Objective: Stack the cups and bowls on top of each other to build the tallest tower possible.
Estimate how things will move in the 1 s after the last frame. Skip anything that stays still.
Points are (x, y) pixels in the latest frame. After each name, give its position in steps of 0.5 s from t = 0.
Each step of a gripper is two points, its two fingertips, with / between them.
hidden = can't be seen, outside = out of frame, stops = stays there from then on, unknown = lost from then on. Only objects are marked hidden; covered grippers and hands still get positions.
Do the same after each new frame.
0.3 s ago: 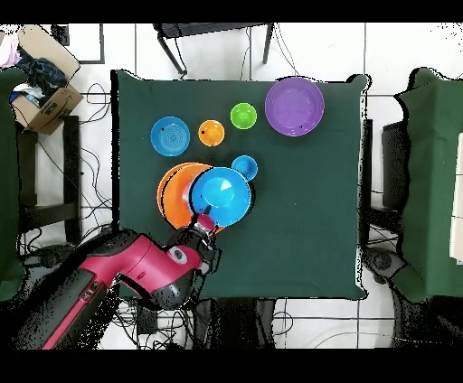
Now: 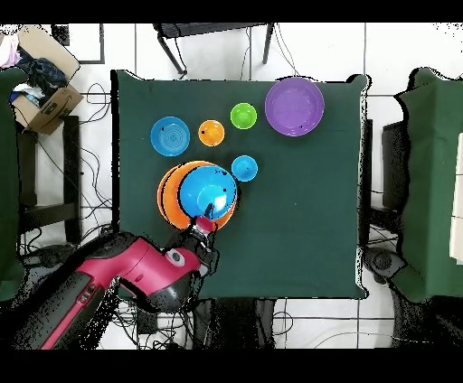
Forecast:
gripper: (202, 217)/(208, 209) (191, 219)/(198, 210) (166, 236)/(172, 225)

